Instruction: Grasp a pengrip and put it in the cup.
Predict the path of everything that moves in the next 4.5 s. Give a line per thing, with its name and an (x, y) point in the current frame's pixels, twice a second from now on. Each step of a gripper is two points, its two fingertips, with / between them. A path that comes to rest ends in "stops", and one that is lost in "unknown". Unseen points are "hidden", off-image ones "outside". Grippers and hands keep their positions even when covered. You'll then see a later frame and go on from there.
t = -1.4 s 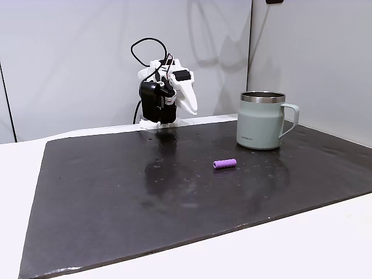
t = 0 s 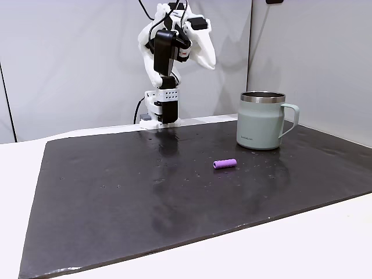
purple pen grip: (225, 164) (225, 164) (225, 164) (225, 164) (225, 164) (221, 149) (217, 106) (238, 56) (259, 66) hidden
white robot gripper: (212, 69)/(214, 66) (211, 86)/(216, 83) (212, 110)/(219, 110) (214, 143)/(225, 149) (218, 161)/(230, 168) (217, 149)/(224, 154) (215, 106)/(219, 108) (234, 57)/(240, 57) (255, 68)/(263, 67) (257, 79)/(286, 67)

